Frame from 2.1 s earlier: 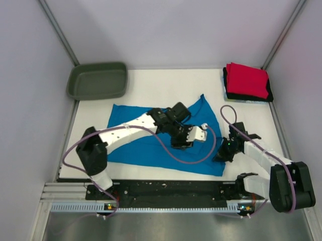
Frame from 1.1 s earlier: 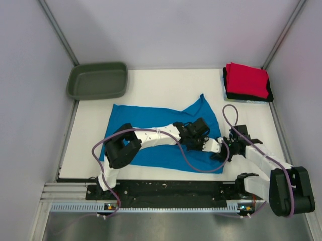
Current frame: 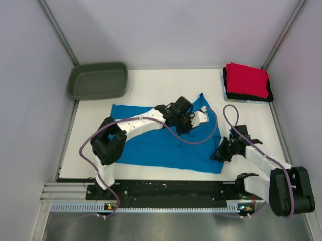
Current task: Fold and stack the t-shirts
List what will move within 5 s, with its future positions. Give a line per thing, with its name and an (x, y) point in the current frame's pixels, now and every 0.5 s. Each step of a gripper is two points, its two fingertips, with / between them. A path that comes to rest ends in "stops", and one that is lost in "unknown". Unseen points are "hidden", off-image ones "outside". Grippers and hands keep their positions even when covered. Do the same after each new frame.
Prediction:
blue t-shirt: (166, 138) (166, 138) (166, 138) (166, 138) (166, 138) (166, 138) (166, 138) (165, 137) (164, 138) (164, 143) (163, 145)
robot's left gripper: (189, 133)/(189, 133) (192, 144)/(192, 144) (184, 136)/(184, 136) (143, 101)/(149, 107) (120, 103)/(125, 108) (118, 101)/(119, 110) (121, 104)/(119, 110) (116, 109)/(116, 109) (113, 114)/(113, 114) (110, 119)/(110, 119) (109, 129)/(109, 129)
robot's right gripper: (211, 157)/(212, 157) (211, 157)/(212, 157) (211, 157)/(212, 157) (219, 116)/(226, 119) (204, 91)/(214, 94) (195, 92)/(204, 95) (197, 94)/(202, 96) (200, 97)/(200, 97) (206, 106)/(206, 106) (208, 120)/(208, 120) (208, 137)/(208, 137)

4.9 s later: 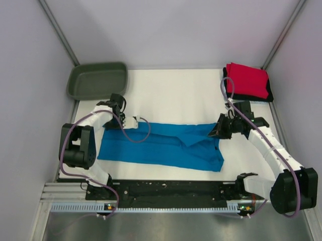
robot's left gripper: (109, 128)/(109, 128) (107, 133)/(107, 138) (148, 118)/(147, 125) (188, 144)/(185, 151) (189, 148)/(186, 155) (189, 149)/(187, 153) (191, 148)/(189, 152) (189, 150)/(189, 150) (185, 147)/(185, 147) (178, 150)/(178, 150) (176, 150)/(173, 155)
robot's right gripper: (208, 136)/(208, 136) (208, 140)/(209, 140) (208, 139)/(208, 139) (207, 141)/(207, 141) (206, 140)/(207, 140) (206, 140)/(207, 140) (207, 140)/(207, 140) (207, 139)/(207, 139) (210, 141)/(210, 141) (207, 153)/(208, 153) (208, 158)/(212, 161)

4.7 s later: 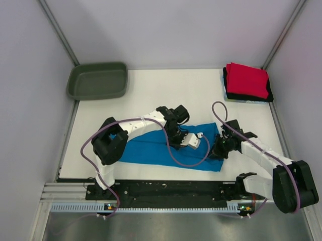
blue t-shirt: (163, 145) (163, 145) (163, 145) (165, 135) (167, 127) (167, 127) (168, 127) (180, 126) stops
robot's left gripper: (178, 150)/(178, 150) (175, 150)/(171, 157) (150, 121)/(151, 124) (122, 126)/(125, 129) (111, 128)/(115, 131) (111, 135)/(112, 135) (119, 148)/(120, 149) (139, 167)/(139, 173) (141, 158)/(140, 166) (145, 160)/(142, 168) (141, 160)/(137, 167)
robot's right gripper: (207, 157)/(208, 157) (211, 154)/(217, 157) (214, 128)/(219, 130) (208, 108)/(209, 108) (205, 88)/(213, 91) (224, 118)/(230, 120) (219, 107)/(220, 107) (211, 84)/(216, 86) (212, 69)/(223, 68) (181, 159)/(179, 143) (182, 185)/(176, 174)

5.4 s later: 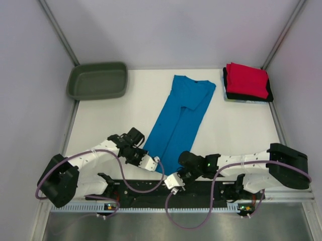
blue t-shirt: (180, 126) (179, 126) (178, 127) (178, 128) (179, 125) (181, 119) (182, 116) (182, 114) stops
robot's left gripper: (140, 162)/(139, 163) (140, 164)/(140, 164) (139, 165)/(139, 165) (138, 167)/(138, 167) (145, 155)/(145, 155) (152, 134)/(152, 134) (158, 117)/(158, 117) (161, 111)/(161, 111) (163, 111)/(163, 111) (164, 93)/(165, 99) (157, 123)/(155, 128)
robot's right gripper: (178, 183)/(176, 179) (179, 181)/(176, 176) (180, 179)/(176, 171) (177, 179)/(177, 179) (178, 164)/(178, 164) (188, 142)/(188, 142) (193, 130)/(194, 130) (196, 125)/(197, 125) (198, 125)/(199, 124) (203, 113)/(206, 109) (187, 142)/(187, 133)

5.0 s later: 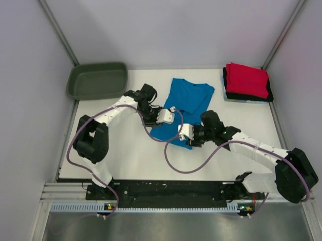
blue t-shirt: (183, 113) (183, 113) (183, 113) (181, 122) (180, 130) (178, 132) (179, 132) (181, 130) (182, 127) (183, 126) (182, 125)
robot's left gripper: (157, 123)/(156, 128) (155, 130)/(153, 136) (154, 134)/(154, 134) (150, 140)/(150, 140) (145, 150)/(145, 150) (149, 137)/(149, 137) (159, 115)/(159, 115) (163, 107)/(163, 107) (165, 106)/(165, 106) (166, 107)/(166, 107) (163, 101)/(165, 105)
robot's right gripper: (187, 142)/(187, 133) (190, 152)/(189, 144) (189, 146)/(189, 146) (191, 151)/(191, 150) (195, 159)/(195, 159) (199, 154)/(199, 154) (202, 137)/(202, 137) (205, 122)/(205, 122) (206, 117)/(206, 117) (206, 117)/(206, 116) (204, 112)/(208, 109)

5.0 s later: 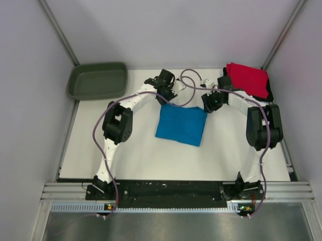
stack of folded shirts, red on top: (247, 83) (247, 83) (247, 83) (247, 83) (247, 83) (247, 83) (247, 83) (246, 84) (243, 87) (235, 92) (234, 93)
robot's left gripper: (162, 100)/(164, 104) (156, 101)/(162, 105) (158, 112)/(165, 113) (165, 118)/(166, 118) (165, 118)/(165, 118) (161, 119)/(161, 119) stops
robot's right gripper: (205, 111)/(209, 108) (203, 112)/(213, 113) (198, 121)/(207, 125) (196, 119)/(200, 122) (199, 120)/(201, 121) (213, 107)/(221, 105) (222, 105)/(227, 100) (225, 100)/(227, 98) (222, 102)/(223, 102) (213, 110)/(213, 110) (204, 103)/(213, 99)

